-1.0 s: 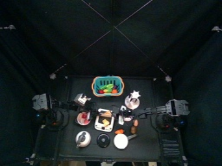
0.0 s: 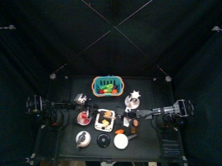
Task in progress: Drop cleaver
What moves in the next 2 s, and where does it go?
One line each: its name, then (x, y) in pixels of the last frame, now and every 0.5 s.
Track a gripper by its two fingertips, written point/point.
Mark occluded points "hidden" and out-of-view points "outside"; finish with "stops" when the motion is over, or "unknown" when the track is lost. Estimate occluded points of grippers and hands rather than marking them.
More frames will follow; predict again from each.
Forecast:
toy cleaver: (112, 117) (113, 113) (113, 109) (112, 107) (112, 106)
left gripper: (100, 113)/(100, 108) (98, 112)/(97, 108) (96, 112)/(94, 108) stops
right gripper: (116, 118)/(117, 116) (117, 115)/(118, 112) (116, 111)/(117, 109) (115, 109)/(116, 107) (116, 108)/(116, 106)

